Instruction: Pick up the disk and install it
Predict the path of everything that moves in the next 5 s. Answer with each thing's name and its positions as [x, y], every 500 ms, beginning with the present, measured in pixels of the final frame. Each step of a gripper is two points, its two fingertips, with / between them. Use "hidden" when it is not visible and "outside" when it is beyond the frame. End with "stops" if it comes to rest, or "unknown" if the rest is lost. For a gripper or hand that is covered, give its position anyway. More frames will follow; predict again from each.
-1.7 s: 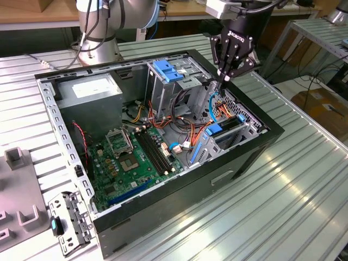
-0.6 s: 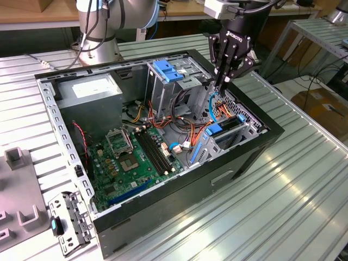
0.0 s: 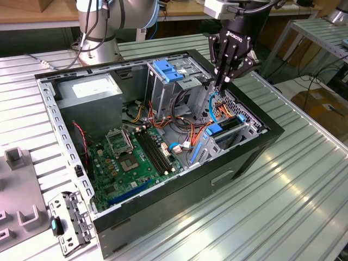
gripper: [219, 85]/[223, 88] [219, 85]/[223, 88] [219, 85]/[223, 88] [219, 86]/[223, 89] [219, 86]/[225, 91] [218, 89]/[224, 94] [219, 93]/[222, 95] [219, 93]/[221, 95] [221, 95]/[222, 96] [222, 97]/[224, 99] [223, 100]/[225, 101]

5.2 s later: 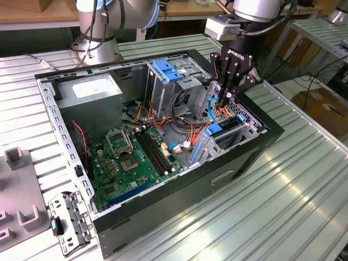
gripper: [223, 101]/[225, 102] [223, 101]/[225, 103] [223, 101]/[225, 103] [223, 102]/[225, 103] [223, 102]/[224, 104] [223, 104]/[225, 106] [224, 106]/[226, 107] stops

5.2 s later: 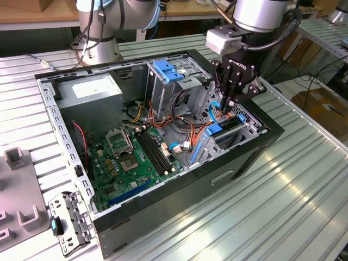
gripper: [226, 108]/[228, 110] [227, 110]/[229, 111] [228, 112]/[230, 113] [227, 112]/[229, 114] [227, 113]/[229, 115] stops

